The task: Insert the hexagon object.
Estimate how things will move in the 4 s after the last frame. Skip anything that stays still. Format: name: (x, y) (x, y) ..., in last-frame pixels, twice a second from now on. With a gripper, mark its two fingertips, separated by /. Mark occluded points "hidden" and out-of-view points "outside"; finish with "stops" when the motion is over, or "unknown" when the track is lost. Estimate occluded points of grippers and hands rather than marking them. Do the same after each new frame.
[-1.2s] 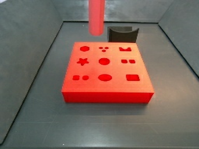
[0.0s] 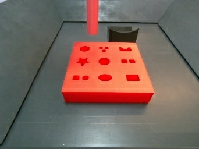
red hexagonal peg: (93, 7) (89, 12) (87, 16) (85, 20) (83, 24) (83, 26) (83, 27) (84, 32) (84, 37)
robot gripper: outside outside outside (79, 10)/(90, 7) (77, 14)/(88, 11) (77, 18)/(88, 14) (78, 19)/(89, 16) (78, 25)/(89, 21) (79, 31)/(90, 27)

